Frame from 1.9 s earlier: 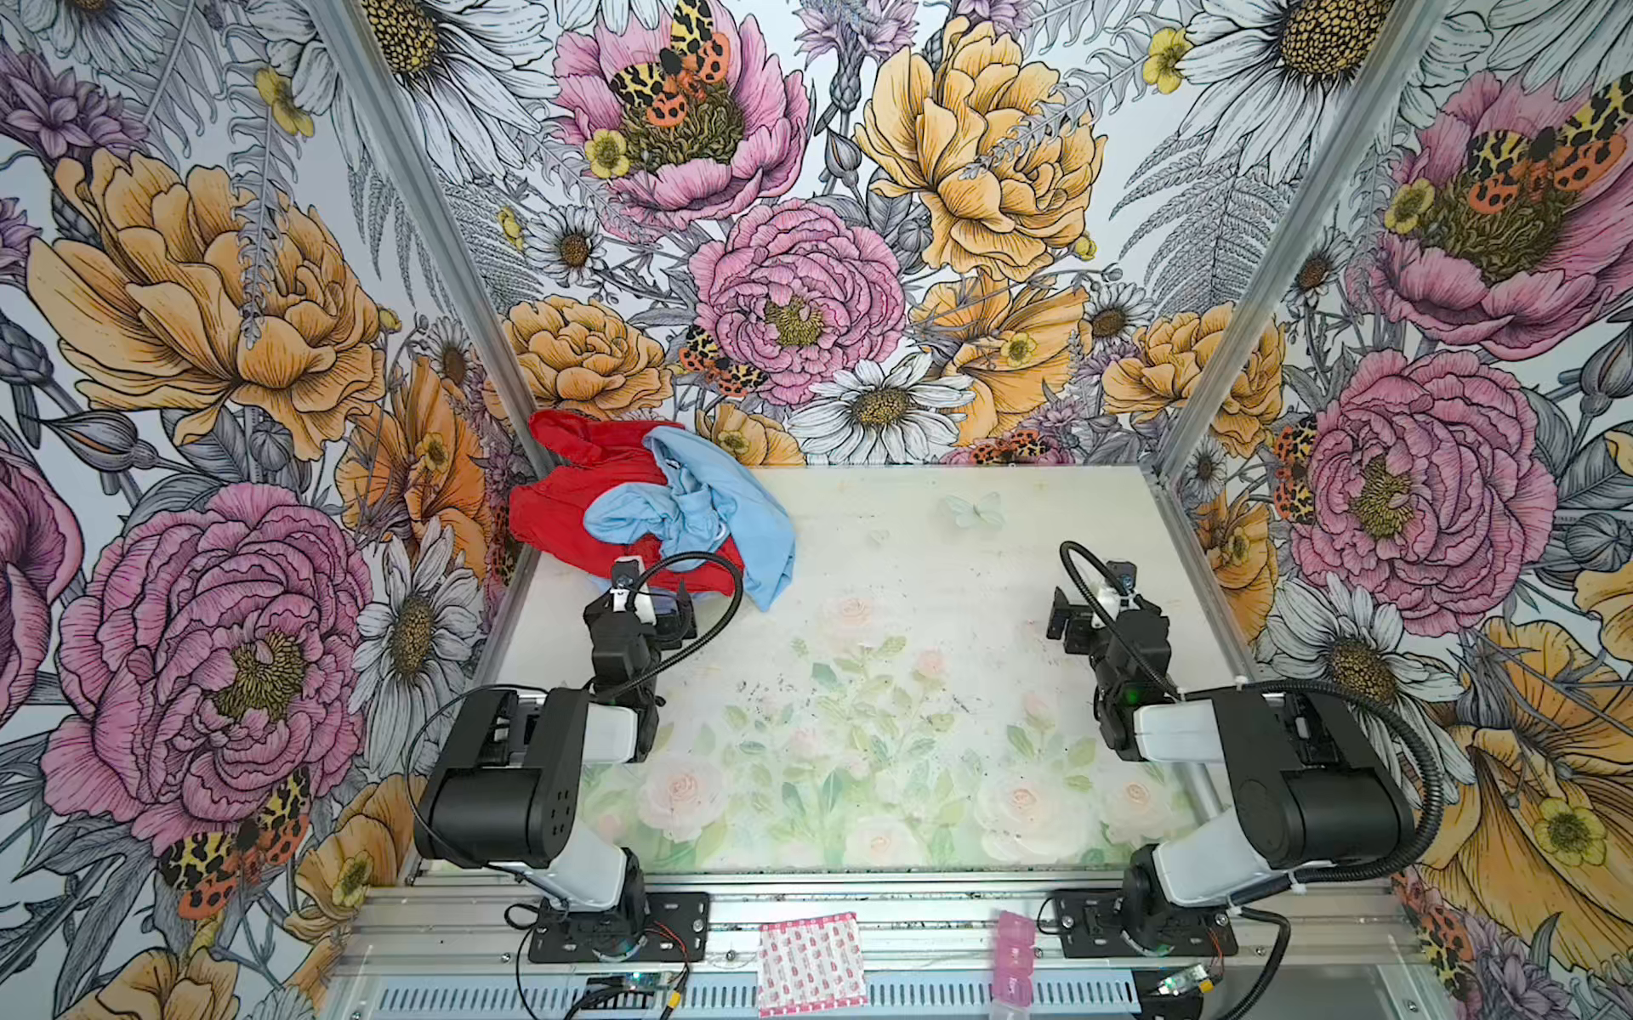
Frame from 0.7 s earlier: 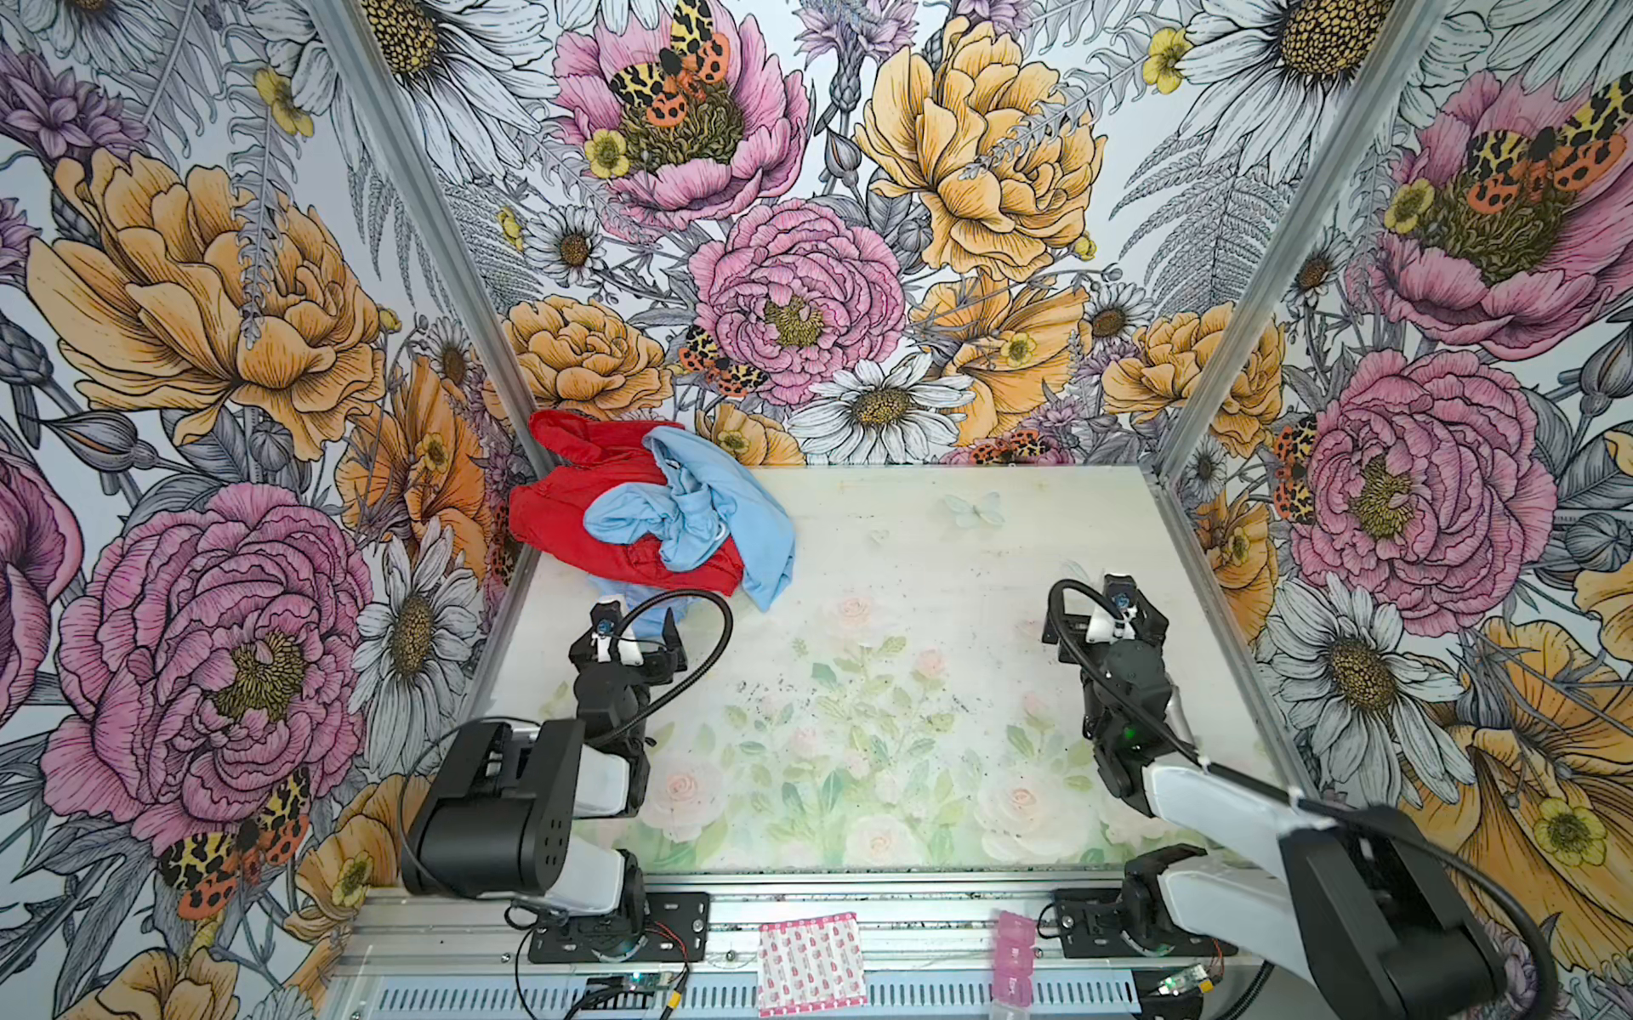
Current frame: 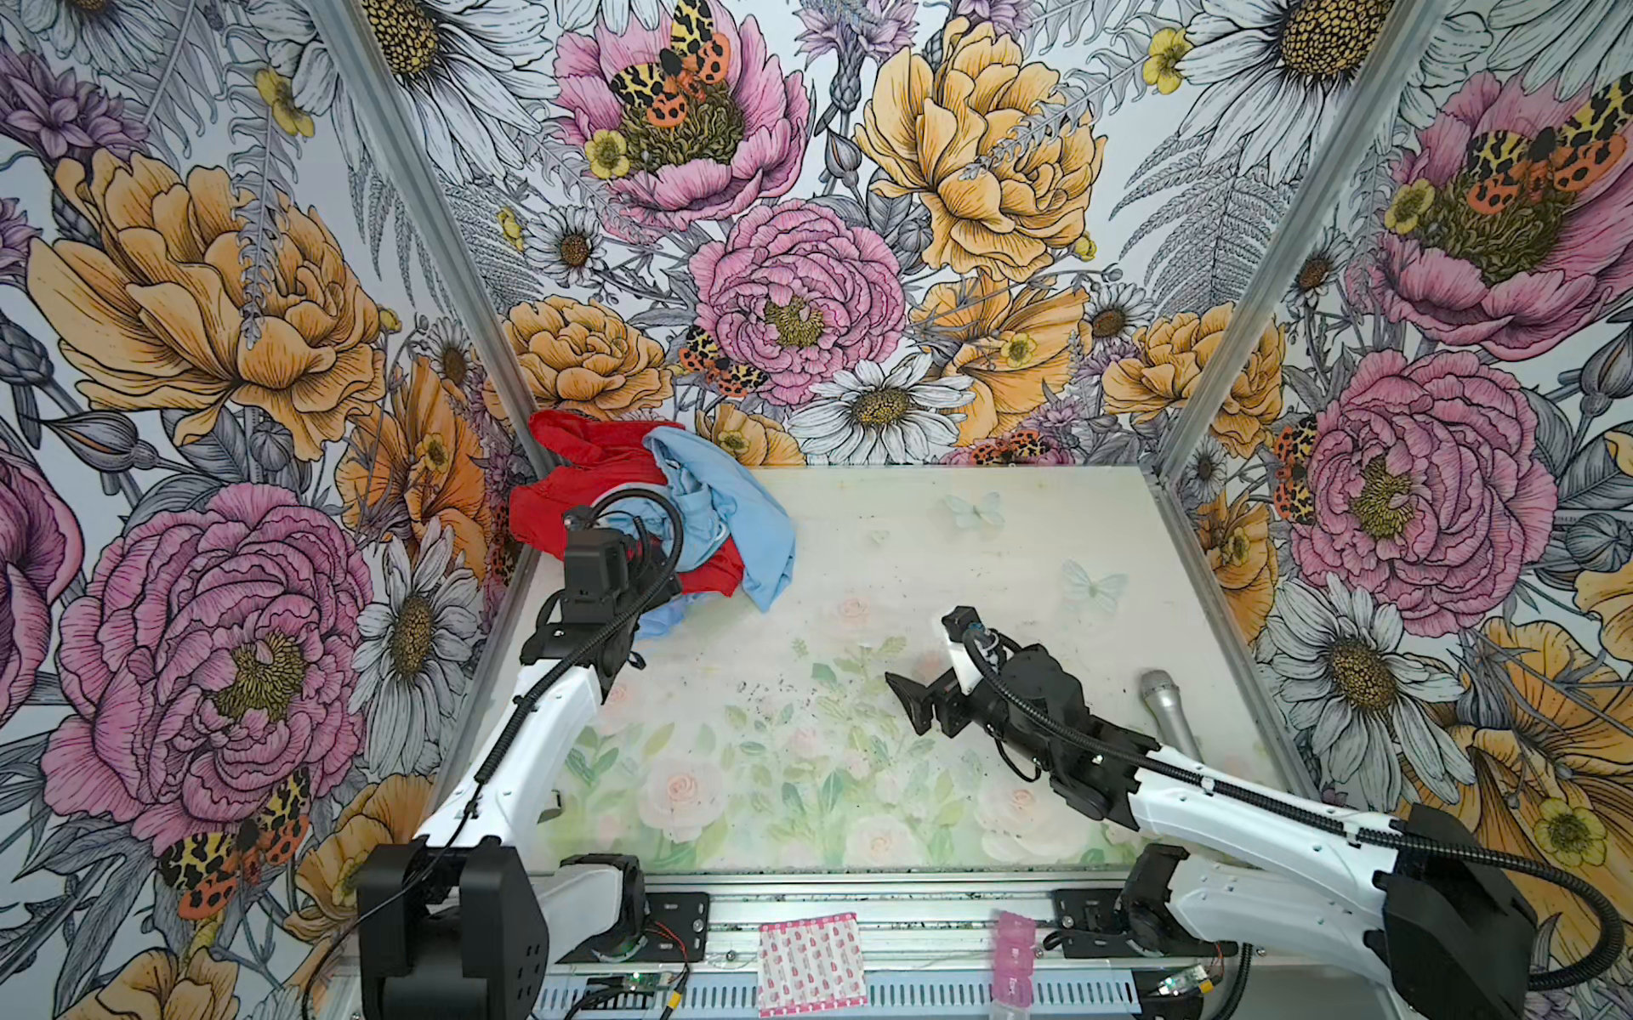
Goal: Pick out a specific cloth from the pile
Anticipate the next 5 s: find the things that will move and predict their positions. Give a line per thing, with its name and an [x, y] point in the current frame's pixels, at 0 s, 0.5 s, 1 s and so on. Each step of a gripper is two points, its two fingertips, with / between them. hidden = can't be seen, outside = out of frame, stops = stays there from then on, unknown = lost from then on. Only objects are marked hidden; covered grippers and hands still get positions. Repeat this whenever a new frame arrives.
periwinkle blue cloth: [653, 597] [653, 597] [653, 597] [653, 597] [653, 597] [653, 597] [653, 597] [633, 559] [724, 477] [800, 463] [832, 612]
robot's left gripper: [613, 580]/[664, 556] [620, 620]/[664, 595] [620, 626]/[660, 603] [625, 621]/[661, 600] [626, 621]/[663, 599] [624, 633]/[661, 610] [646, 623]/[648, 622] [597, 469]/[598, 468] [714, 233]/[714, 232] [906, 203]/[907, 203] [900, 454]/[943, 471]
robot's right gripper: [889, 673]/[942, 633] [881, 670]/[932, 626] [888, 660]/[943, 617] [901, 646]/[958, 609] [903, 644]/[958, 608] [902, 646]/[956, 609] [900, 649]/[954, 612] [900, 649]/[954, 612] [917, 636]/[974, 605] [974, 608]/[1037, 598] [979, 609]/[1044, 601]

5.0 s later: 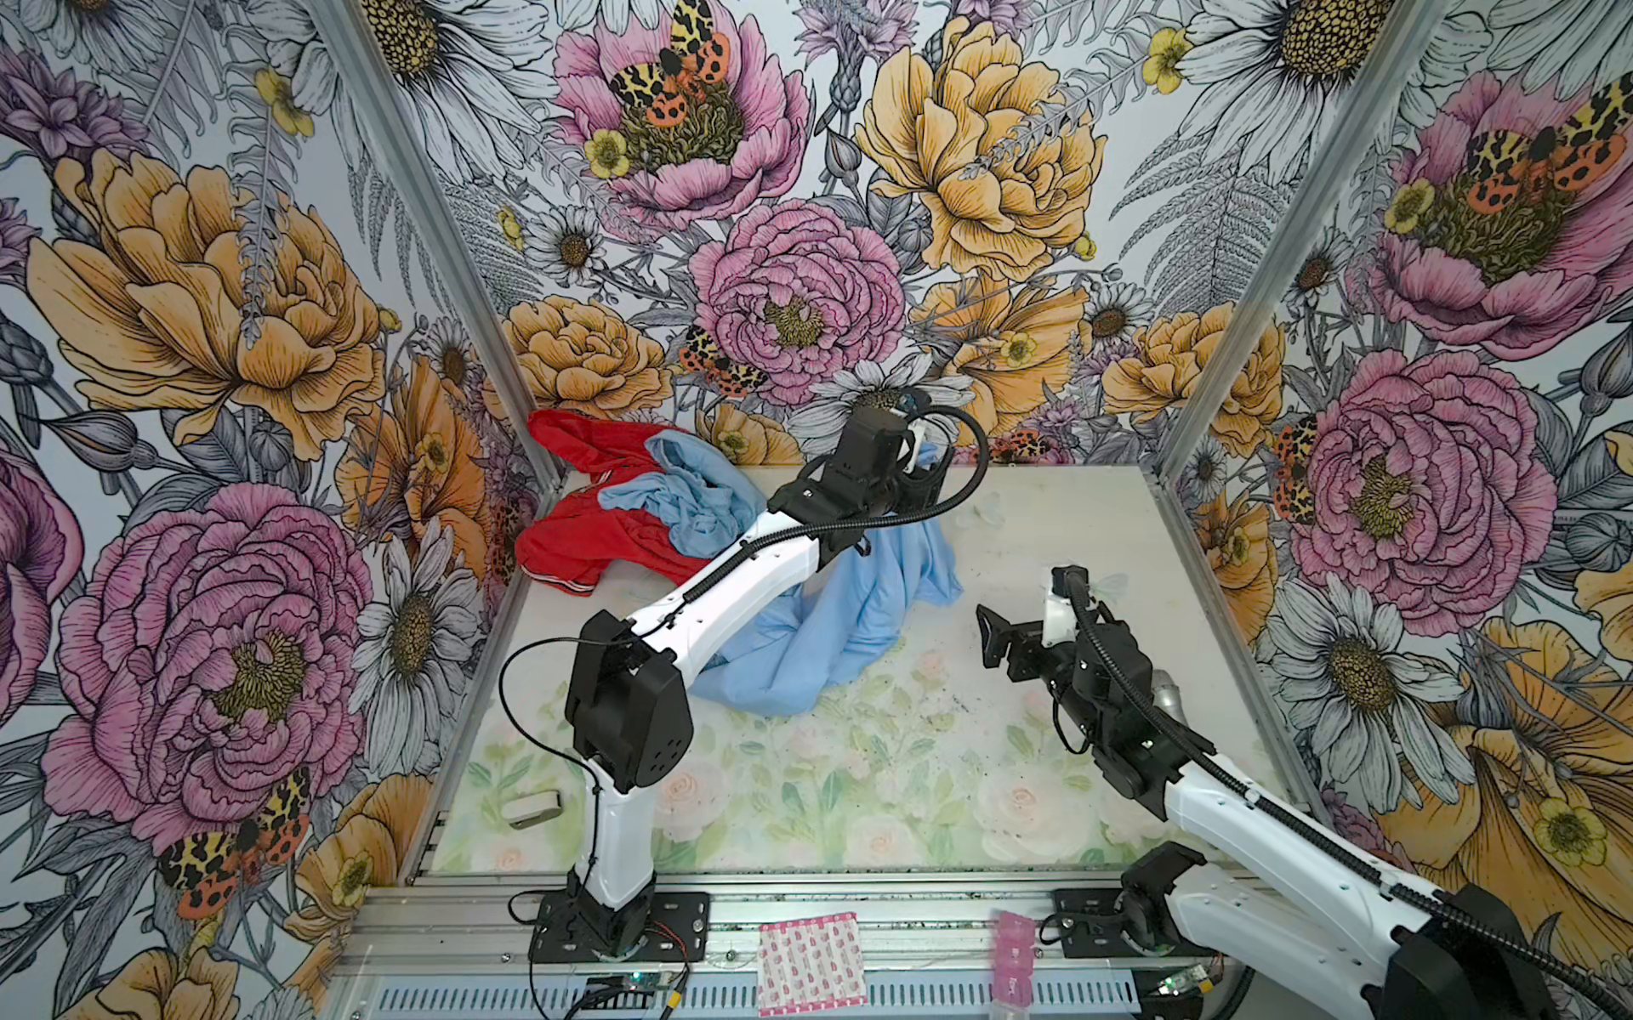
periwinkle blue cloth: [832, 612] [825, 612] [822, 612] [822, 612] [824, 581] [853, 548] [988, 508] [1038, 523] [995, 589] [1003, 602] [1003, 602]
robot's left gripper: [900, 454]/[943, 471] [692, 522]/[763, 533] [650, 618]/[718, 625] [657, 618]/[725, 628] [654, 618]/[723, 628] [639, 615]/[711, 625] [638, 615]/[710, 626] [641, 615]/[713, 627] [713, 630]/[772, 658] [791, 510]/[854, 550] [804, 566]/[852, 617]
robot's right gripper: [979, 609]/[1044, 601] [915, 642]/[969, 621] [825, 683]/[870, 651] [801, 693]/[844, 658] [834, 657]/[835, 656] [885, 476]/[887, 476] [1097, 284]/[1100, 284] [1016, 371]/[1018, 371] [1050, 517]/[1052, 517] [1057, 577]/[1060, 577] [1021, 575]/[1092, 575]

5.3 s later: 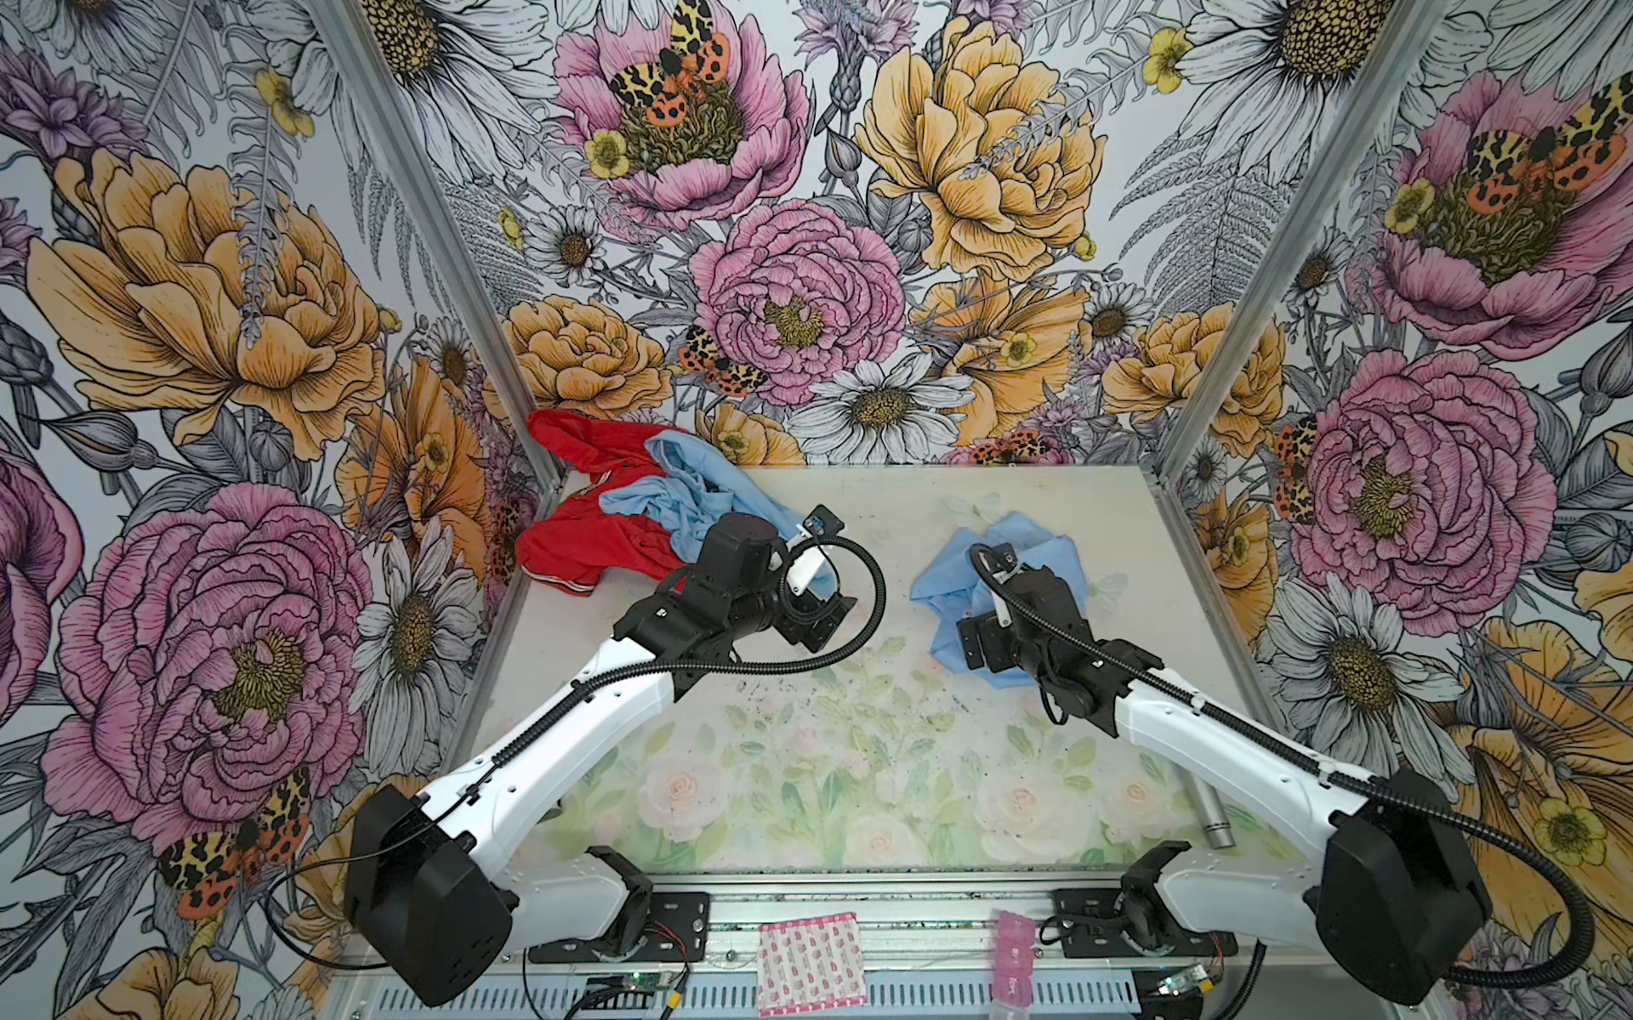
periwinkle blue cloth: [1003, 602] [1003, 597] [1010, 592] [1017, 589] [1021, 588] [1026, 587] [1028, 586] [1034, 586] [1036, 586] [1036, 586] [1023, 588]
robot's left gripper: [801, 553]/[852, 602] [779, 545]/[834, 586] [760, 535]/[818, 572] [752, 533]/[811, 567] [752, 533]/[811, 567] [757, 534]/[815, 569] [781, 542]/[836, 582] stops
robot's right gripper: [966, 623]/[1030, 602] [946, 663]/[1003, 635] [952, 655]/[1007, 630] [978, 630]/[980, 629] [979, 577]/[982, 577] [1031, 554]/[1034, 556] [1027, 583]/[1036, 586] [1036, 559]/[1074, 568] [1115, 547]/[1156, 568] [1114, 562]/[1135, 575] [1082, 545]/[1084, 546]

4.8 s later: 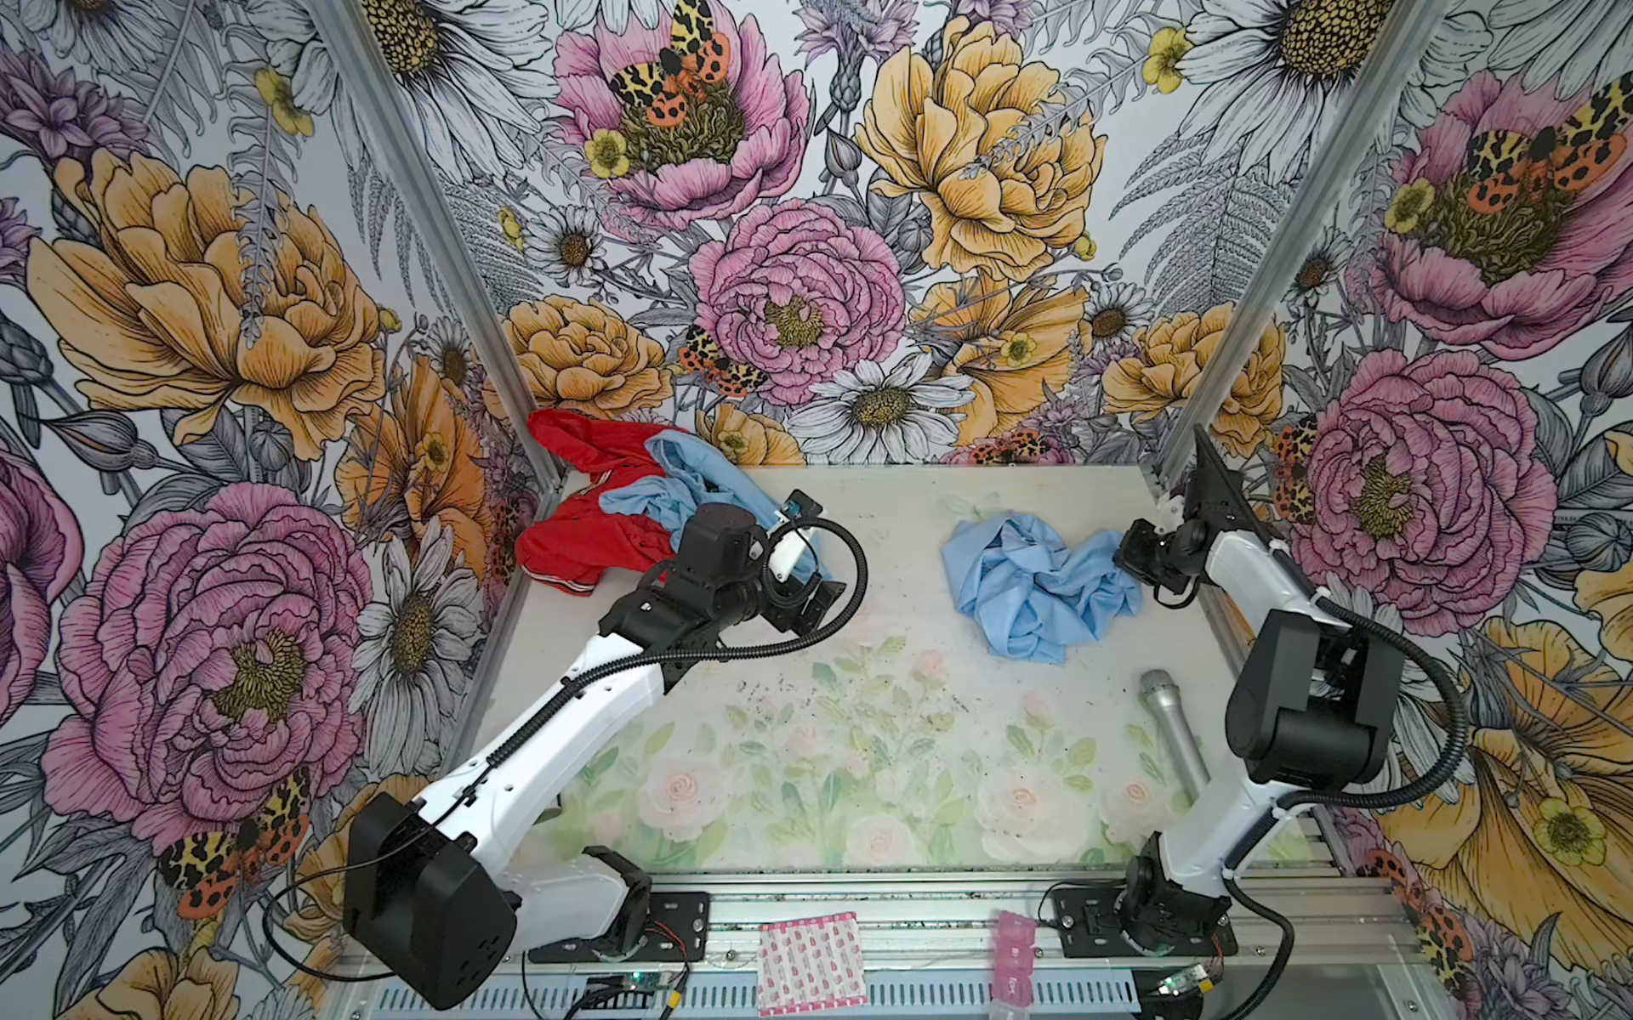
periwinkle blue cloth: [1036, 586] [1003, 589] [992, 595] [1004, 581] [1027, 561] [1050, 541] [1082, 523] stops
robot's left gripper: [789, 544]/[842, 588] [788, 544]/[841, 588] [787, 545]/[840, 588] [785, 544]/[839, 588] [785, 544]/[839, 587] [783, 542]/[838, 586] [774, 539]/[829, 580] [765, 536]/[822, 575] [717, 527]/[782, 555] [651, 580]/[715, 589] [625, 600]/[691, 592]
robot's right gripper: [1116, 561]/[1118, 562] [1003, 540]/[1005, 540] [947, 635]/[971, 637] [951, 579]/[1012, 564] [964, 629]/[1012, 596] [1036, 578]/[1039, 578] [1081, 541]/[1088, 541] [1057, 522]/[1110, 524] [1056, 528]/[1128, 529] [1074, 648]/[1142, 657] [1073, 618]/[1139, 628]

